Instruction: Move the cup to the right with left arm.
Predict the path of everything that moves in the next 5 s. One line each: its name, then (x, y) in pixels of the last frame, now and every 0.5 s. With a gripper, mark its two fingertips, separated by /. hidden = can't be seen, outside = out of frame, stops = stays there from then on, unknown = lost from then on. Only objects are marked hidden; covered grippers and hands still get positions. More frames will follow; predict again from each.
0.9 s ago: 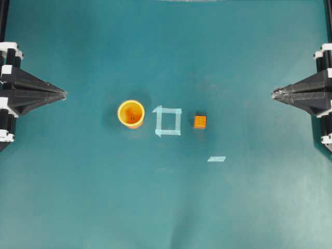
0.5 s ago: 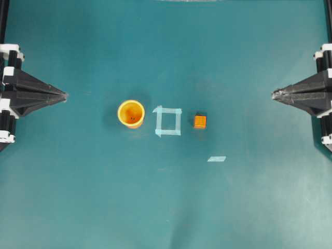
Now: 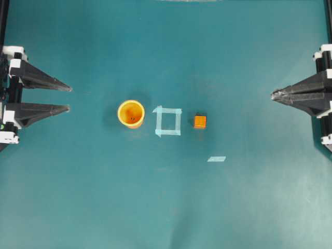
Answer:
orange cup: (131, 114) (131, 114) (131, 114) (131, 114) (131, 114) (133, 114) (136, 117) (140, 119) (153, 117) (173, 113) (206, 110)
robot's left gripper: (66, 82)/(63, 108) (85, 86)/(82, 119) (103, 94)/(101, 127) (111, 97)/(110, 130) (115, 102)/(114, 133) (126, 96)/(127, 126) (141, 104)/(141, 134) (145, 107)/(144, 133) (149, 104)/(149, 131) (176, 100)/(176, 128) (210, 97)/(210, 125)

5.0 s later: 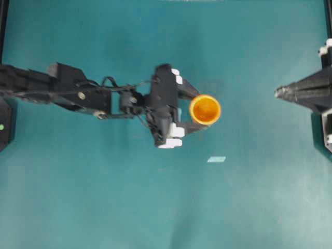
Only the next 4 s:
orange cup: (205, 110) (243, 109) (268, 113) (277, 116) stops
robot's left gripper: (209, 97)/(209, 125) (246, 96)/(248, 124) (274, 100)/(275, 128) (282, 103)/(284, 132) (282, 104)/(283, 132) (279, 105)/(280, 133) stops

